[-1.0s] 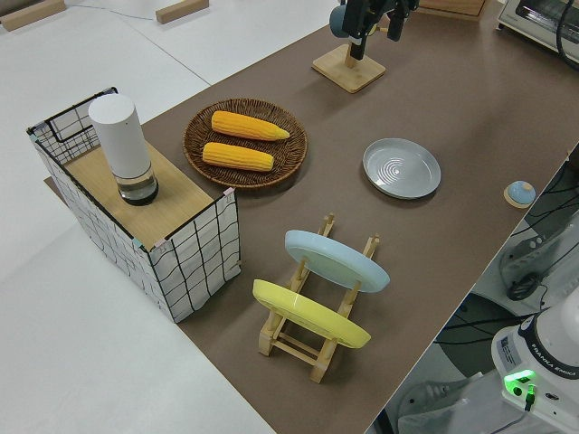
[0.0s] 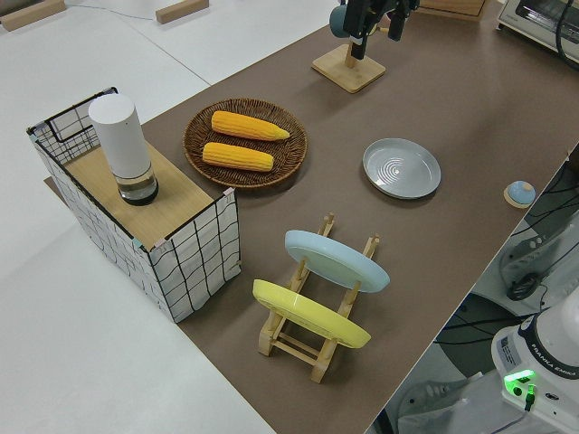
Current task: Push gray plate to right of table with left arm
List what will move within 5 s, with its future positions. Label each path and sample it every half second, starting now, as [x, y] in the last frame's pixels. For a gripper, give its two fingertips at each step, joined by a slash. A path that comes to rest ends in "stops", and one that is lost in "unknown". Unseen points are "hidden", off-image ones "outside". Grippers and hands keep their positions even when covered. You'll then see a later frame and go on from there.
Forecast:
gray plate: [402, 168] [402, 168] [402, 168] [402, 168] [402, 168] [402, 168] [402, 168] [403, 168] [405, 167] [431, 140] [456, 112]
robot gripper: [358, 58]/[394, 40] [364, 82]/[399, 59] [373, 118]/[408, 93] [383, 155]/[417, 128] [389, 184]/[422, 156] [386, 192]/[419, 164] [383, 199]/[416, 171] [384, 198]/[412, 173] [387, 191]/[409, 172] [416, 162]/[433, 147] [444, 133]/[458, 121]

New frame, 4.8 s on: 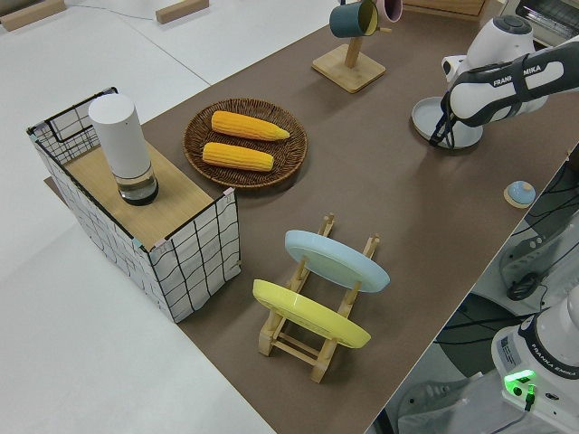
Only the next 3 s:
gray plate: [447, 123] [471, 95] [477, 91] [482, 88] [488, 85] stops
robot gripper: [433, 145]/[448, 132] [460, 116]/[474, 104] [465, 111]/[481, 97] [468, 109]/[487, 91] [470, 106]/[493, 85] [427, 108]/[449, 87] [384, 110]/[404, 89]

